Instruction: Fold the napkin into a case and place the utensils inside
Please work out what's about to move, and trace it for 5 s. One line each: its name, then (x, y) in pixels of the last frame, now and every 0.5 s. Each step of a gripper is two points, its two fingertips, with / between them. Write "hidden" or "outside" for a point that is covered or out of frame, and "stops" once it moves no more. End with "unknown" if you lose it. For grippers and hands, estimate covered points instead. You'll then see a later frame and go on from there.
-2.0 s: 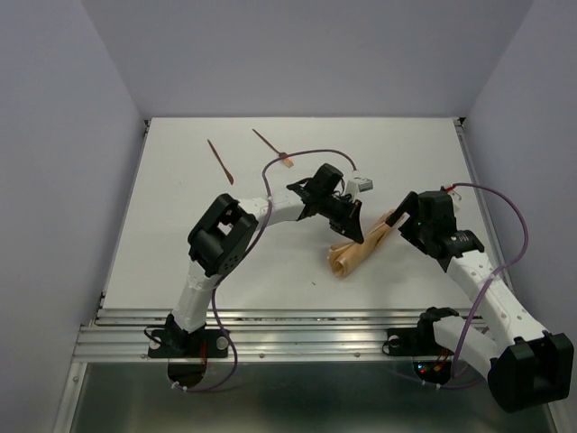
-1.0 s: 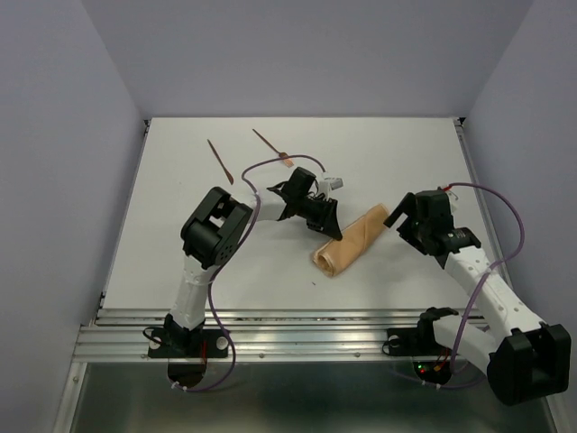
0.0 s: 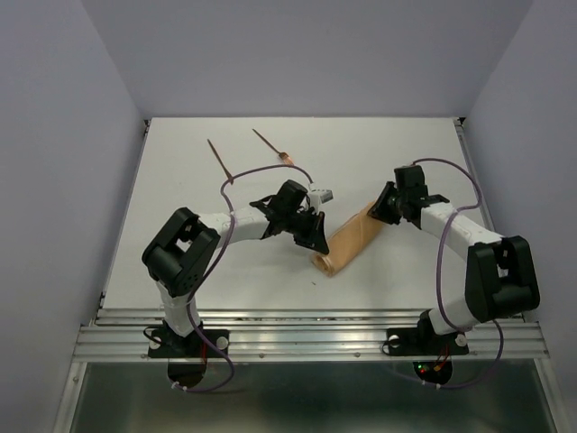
tan cloth napkin: (349, 240) (348, 239) (347, 237) (347, 234) (346, 227) (343, 223) stops
copper fork: (274, 148) (274, 148) (274, 148) (274, 148) (274, 148) (274, 148) hidden (274, 148) (273, 149) (269, 155) (267, 171)
left gripper: (325, 254)/(328, 252) (319, 253)/(322, 251) (317, 250)/(320, 247) (320, 250)/(323, 248) (317, 247)/(320, 244) (302, 215)/(310, 212) (276, 167)/(297, 166) (272, 147)/(293, 142) (272, 155)/(290, 149) (268, 168)/(280, 165) (263, 182)/(269, 181)
right gripper: (368, 214)/(372, 217) (362, 212)/(366, 215) (365, 204)/(370, 208) (365, 208)/(369, 210) (362, 197)/(366, 200) (359, 179)/(363, 182) (364, 171)/(369, 174) (366, 187)/(371, 191) (367, 191)/(371, 195) (367, 197)/(372, 201) (369, 204)/(373, 208)

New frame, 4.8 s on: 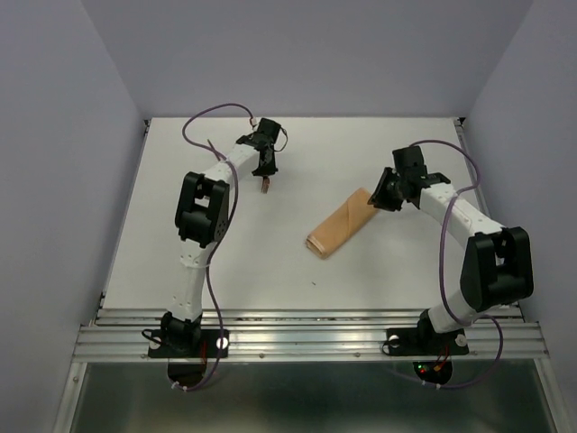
copper fork: (266, 164) (269, 181) (287, 202) (288, 204) (285, 201) (288, 200) (293, 208) stops
left gripper: (262, 176)/(269, 175) (263, 190)/(269, 190) (285, 214)/(289, 216) (287, 213)/(291, 215) (280, 217)/(286, 219) (272, 214)/(284, 214) (270, 219)/(283, 207) (268, 199)/(283, 194) (274, 207)/(289, 205) (280, 215)/(295, 216) (284, 221)/(299, 226)

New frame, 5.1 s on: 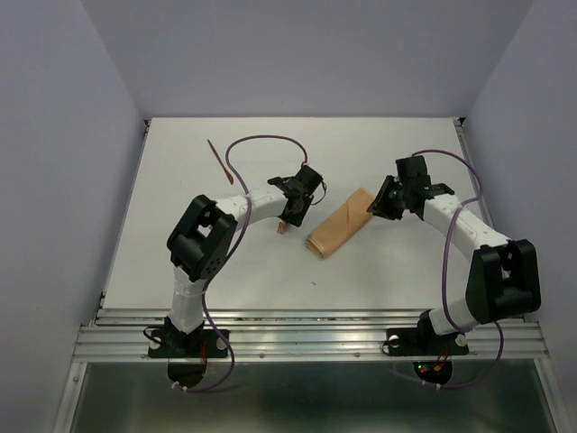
copper fork: (293, 208) (297, 206) (300, 205) (292, 202) (285, 200) (285, 200) (285, 200) (292, 203) (314, 216) (316, 231) (318, 230)
left gripper: (284, 220)/(298, 226) (288, 220)/(293, 222) (288, 215)/(293, 216) (278, 214)/(283, 214) (270, 212)/(279, 212) (272, 208)/(291, 210) (277, 207)/(288, 209) (285, 211)/(290, 212) (306, 223)/(310, 225) (307, 236)/(311, 237) (310, 235)/(313, 237)
right gripper: (367, 211)/(371, 215) (366, 212)/(371, 216) (366, 212)/(371, 216) (366, 212)/(371, 216) (366, 212)/(371, 216) (366, 212)/(371, 216) (366, 212)/(372, 216) (367, 210)/(372, 213) (367, 198)/(371, 200) (373, 186)/(377, 189) (373, 184)/(377, 187)

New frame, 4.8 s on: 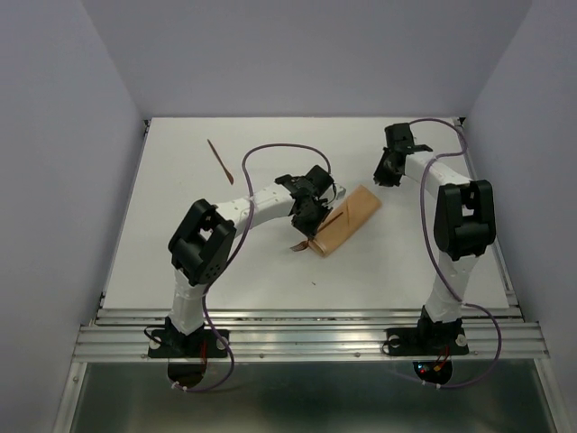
copper fork: (317, 233) (320, 227) (322, 225) (323, 225) (320, 227) (317, 228) (319, 226) (325, 221) (332, 216) stops
left gripper: (308, 237)/(312, 239) (312, 232)/(315, 234) (314, 231)/(318, 232) (315, 231)/(318, 233) (311, 232)/(315, 234) (309, 234)/(312, 236) (311, 232)/(315, 233) (318, 227)/(322, 229) (325, 224)/(328, 225) stops
right gripper: (374, 181)/(379, 184) (370, 189)/(375, 192) (366, 193)/(371, 195) (364, 193)/(369, 196) (364, 193)/(368, 196) (363, 194)/(368, 196) (363, 194)/(367, 197) stops

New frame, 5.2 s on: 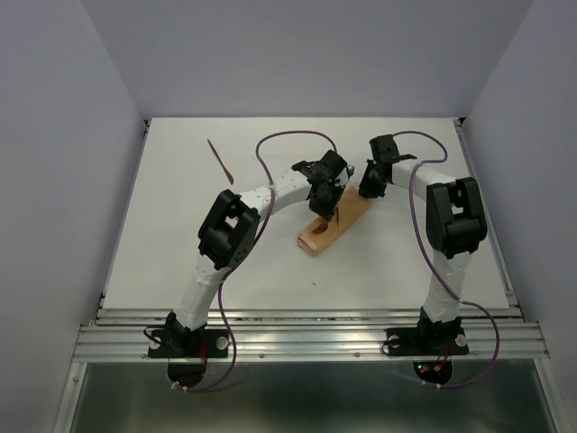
tan cloth napkin: (334, 221) (329, 219) (323, 216) (323, 216) (323, 216) (325, 217) (334, 222) (340, 225) stops
left gripper: (325, 219)/(329, 221) (322, 216)/(325, 217) (319, 214)/(324, 216) (310, 210)/(318, 213) (291, 202)/(296, 201) (291, 222)/(296, 220) (301, 229)/(305, 227) (316, 236)/(318, 234) (326, 248)/(328, 245) (327, 252)/(329, 251) (325, 256)/(328, 254)
right gripper: (359, 194)/(363, 198) (358, 194)/(362, 198) (363, 198)/(372, 204) (369, 218)/(378, 222) (364, 236)/(374, 241) (362, 233)/(372, 238) (345, 227)/(354, 230) (332, 226)/(341, 228) stops

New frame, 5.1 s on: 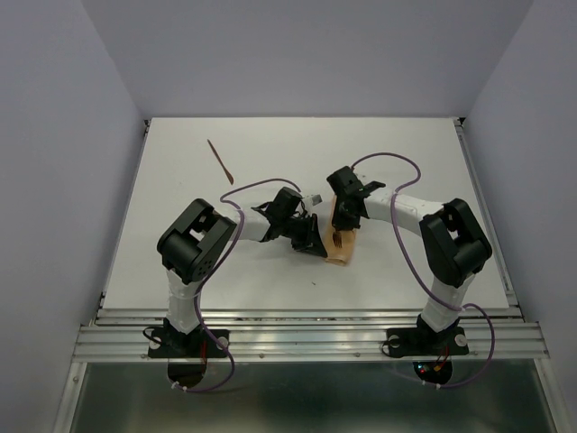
copper fork: (338, 219) (342, 221) (344, 224) (349, 225) (353, 225) (357, 226) (358, 228) (357, 228) (355, 227) stops
left gripper: (325, 257)/(327, 255) (326, 259)/(329, 257) (329, 261)/(332, 258) (330, 261)/(333, 258) (330, 261)/(333, 258) (330, 261)/(333, 258) (330, 261)/(333, 258) (328, 260)/(331, 257) (306, 235)/(317, 232) (270, 195)/(291, 191) (227, 157)/(250, 150)
right gripper: (334, 229)/(340, 230) (338, 230)/(343, 231) (340, 234)/(344, 235) (345, 235)/(349, 236) (348, 236)/(352, 237) (352, 238)/(356, 239) (353, 240)/(358, 241) (351, 236)/(361, 239) (352, 222)/(367, 229) (357, 207)/(374, 216) (357, 212)/(373, 219)

